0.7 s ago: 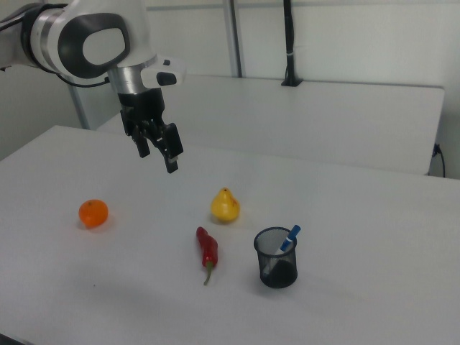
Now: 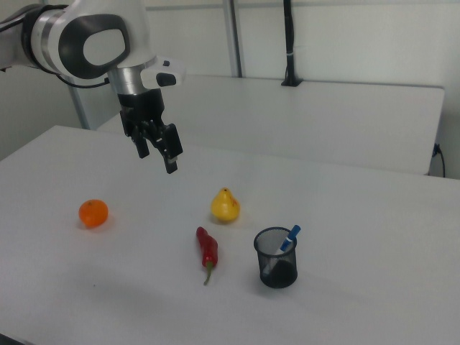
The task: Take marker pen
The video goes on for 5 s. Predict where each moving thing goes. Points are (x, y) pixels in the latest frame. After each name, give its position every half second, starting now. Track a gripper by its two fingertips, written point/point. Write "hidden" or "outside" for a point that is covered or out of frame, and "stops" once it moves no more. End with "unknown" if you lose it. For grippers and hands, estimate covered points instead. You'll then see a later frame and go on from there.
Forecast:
black robot gripper: (144, 156)/(172, 171) (143, 157)/(171, 172) (143, 158)/(170, 173) (142, 159)/(170, 174) (149, 156)/(177, 172) (163, 155)/(191, 171) (209, 158)/(237, 177) (250, 183)/(275, 205) (271, 203)/(291, 222) (281, 215)/(296, 228) (290, 227)/(300, 233)

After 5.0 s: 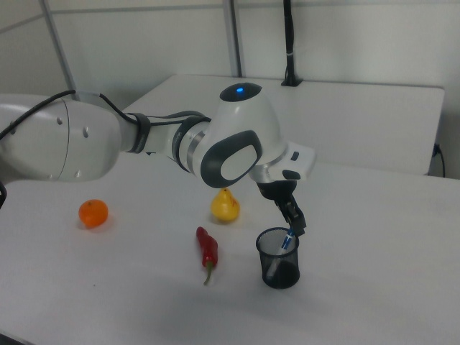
blue and white marker pen: (281, 253) (280, 246) (281, 219) (262, 188) (212, 175) (177, 183) (153, 204) (137, 223) (132, 241) (133, 253) (140, 258)
black robot gripper: (290, 227)/(300, 234) (293, 224)/(300, 229) (295, 195)/(303, 200) (277, 164)/(285, 169) (229, 153)/(235, 157) (194, 161)/(200, 165) (167, 182)/(174, 186) (150, 202)/(157, 205) (144, 220)/(152, 223) (140, 229)/(151, 232) (138, 228)/(157, 231)

